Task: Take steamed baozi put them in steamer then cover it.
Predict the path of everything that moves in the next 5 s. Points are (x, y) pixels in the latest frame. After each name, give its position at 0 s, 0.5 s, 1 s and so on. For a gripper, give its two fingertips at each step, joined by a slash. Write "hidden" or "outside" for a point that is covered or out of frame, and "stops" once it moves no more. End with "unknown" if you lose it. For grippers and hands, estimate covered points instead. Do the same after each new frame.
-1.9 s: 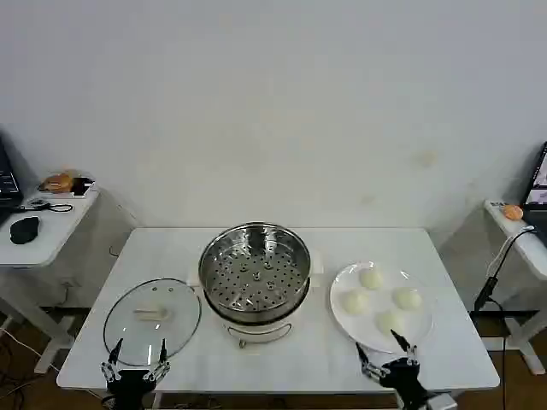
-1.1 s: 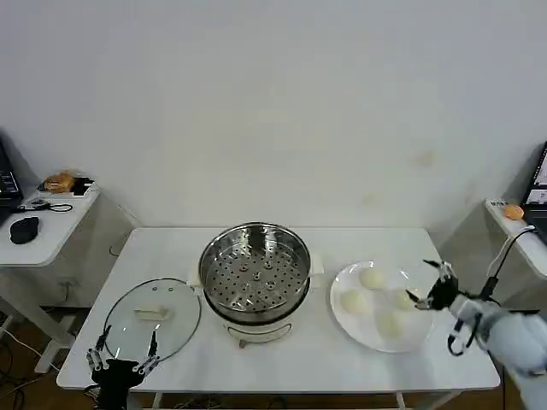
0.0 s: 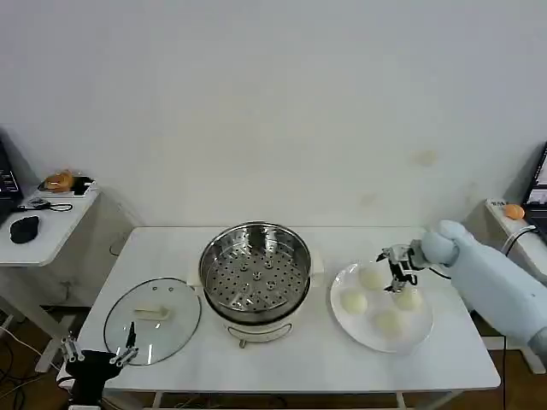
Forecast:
white baozi: (371, 278) (371, 278) (371, 278) (373, 269) (353, 233) (301, 214) (260, 237) (254, 245) (255, 247) stops
robot's left gripper: (94, 311)/(135, 317) (88, 309)/(129, 315) (87, 307)/(128, 314) (88, 307)/(130, 313) (95, 307)/(135, 313) (88, 306)/(130, 311) (80, 307)/(122, 312) (78, 308)/(120, 312) (77, 309)/(119, 313) (77, 306)/(120, 311) (87, 298)/(129, 304)
robot's right gripper: (380, 292)/(374, 267) (375, 292)/(368, 269) (373, 291)/(367, 273) (374, 284)/(368, 265) (356, 243)/(349, 223) (301, 223)/(291, 203) (262, 254)/(244, 238) (264, 255)/(245, 245) (264, 257)/(241, 248) (264, 253)/(240, 242) (293, 229)/(271, 210)

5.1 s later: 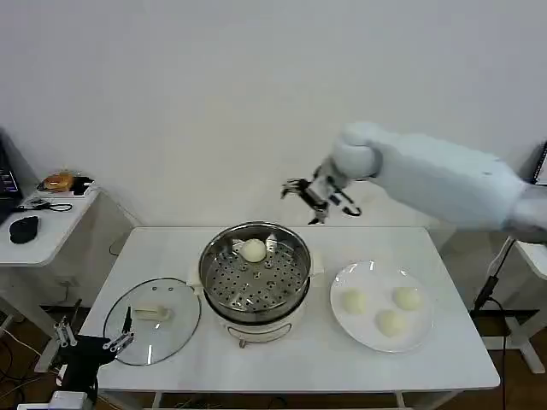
white baozi: (354, 302) (354, 302) (354, 302) (354, 302) (354, 302) (354, 300) (360, 284) (335, 237) (304, 230) (268, 248) (233, 266)
robot's left gripper: (90, 296)/(132, 303) (103, 294)/(143, 301) (103, 296)/(143, 304) (97, 297)/(136, 304) (95, 297)/(135, 303) (94, 296)/(134, 303) (95, 294)/(136, 301) (94, 291)/(134, 298) (87, 287)/(127, 293) stops
robot's right gripper: (309, 228)/(288, 206) (377, 273)/(363, 247) (384, 310)/(374, 283) (365, 317)/(356, 291) (355, 317)/(347, 294) (352, 314)/(346, 297) (360, 297)/(354, 278) (342, 246)/(337, 226) (274, 239)/(270, 217) (235, 269)/(233, 247) (221, 283)/(220, 263)

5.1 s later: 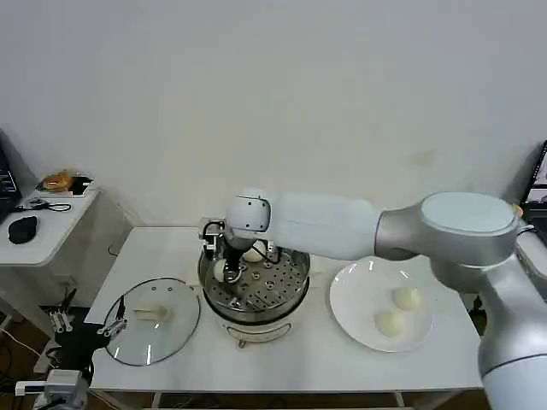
white baozi: (391, 322) (391, 322) (391, 322) (391, 322) (391, 322) (391, 322) (391, 322) (391, 322) (383, 308) (365, 273) (347, 238)
robot's left gripper: (83, 286)/(124, 292) (85, 286)/(125, 291) (89, 286)/(129, 292) (98, 285)/(138, 293) (105, 292)/(143, 300) stops
robot's right gripper: (220, 284)/(219, 263) (221, 283)/(220, 257) (252, 255)/(248, 227) (337, 262)/(330, 234) (393, 303)/(383, 275) (405, 333)/(394, 305) (397, 337)/(388, 310) (393, 340)/(385, 314) (391, 337)/(385, 316) (390, 310)/(385, 288) (364, 251)/(359, 229)

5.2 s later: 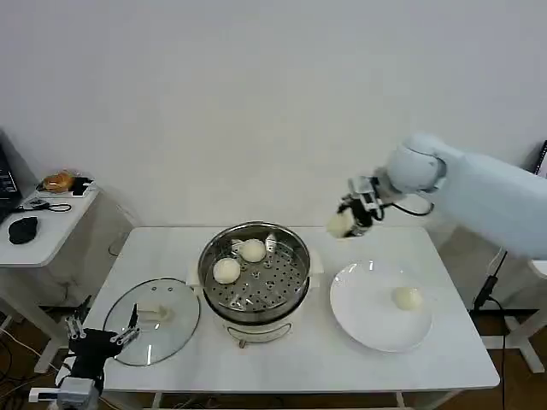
white baozi: (340, 224) (273, 245) (264, 264) (256, 283) (251, 294) stops
robot's left gripper: (98, 293)/(138, 300) (86, 294)/(126, 301) (82, 296)/(123, 301) (82, 296)/(122, 302) (82, 294)/(122, 300) (89, 290)/(129, 298) (102, 289)/(141, 297) (107, 294)/(144, 302) (101, 296)/(139, 304) stops
robot's right gripper: (339, 240)/(333, 218) (275, 262)/(263, 242) (261, 298)/(243, 281) (262, 312)/(238, 293) (259, 297)/(235, 277) (290, 260)/(273, 235) (373, 264)/(363, 238) (418, 303)/(410, 276) (418, 312)/(410, 286) (409, 314)/(403, 292) (408, 312)/(403, 292)

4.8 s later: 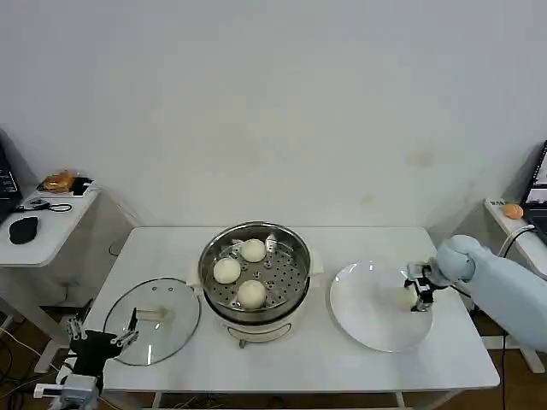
white baozi: (408, 298) (406, 282) (374, 248) (327, 240) (282, 253) (275, 261) (277, 266) stops
robot's left gripper: (100, 296)/(137, 304) (98, 294)/(136, 302) (99, 291)/(138, 299) (99, 290)/(137, 298) (93, 289)/(132, 296) (92, 289)/(130, 296) (91, 290)/(130, 297) (92, 290)/(131, 297) (94, 293)/(133, 300) (99, 299)/(137, 307) (106, 303)/(137, 317)
robot's right gripper: (407, 312)/(402, 293) (409, 304)/(404, 285) (380, 259)/(376, 238) (314, 247)/(310, 224) (273, 266)/(272, 243) (272, 277)/(271, 256) (273, 281)/(273, 254) (272, 266)/(273, 239) (258, 237)/(267, 209) (273, 217)/(296, 194) (350, 240)/(379, 229)

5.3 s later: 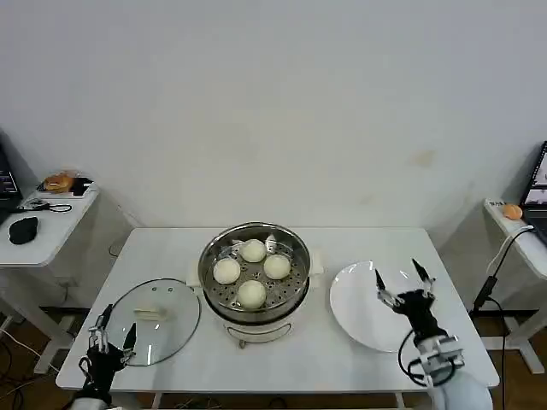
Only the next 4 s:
glass lid with cream handle: (152, 321) (152, 321) (152, 321) (152, 319) (152, 317) (151, 313) (138, 310) (117, 299) (119, 279)
robot's left gripper: (119, 306)/(140, 322) (143, 310)/(151, 327) (149, 302)/(153, 319) (151, 292)/(154, 310) (155, 296)/(155, 296) (156, 298)/(156, 298) (145, 295)/(145, 295) (114, 282)/(114, 282) (119, 258)/(119, 258)
robot's right gripper: (378, 264)/(410, 256) (394, 279)/(428, 272) (399, 285)/(434, 280) (400, 290)/(435, 285) (397, 294)/(431, 289) (397, 294)/(431, 289) (393, 294)/(427, 288) (388, 296)/(422, 289) (381, 303)/(414, 295)

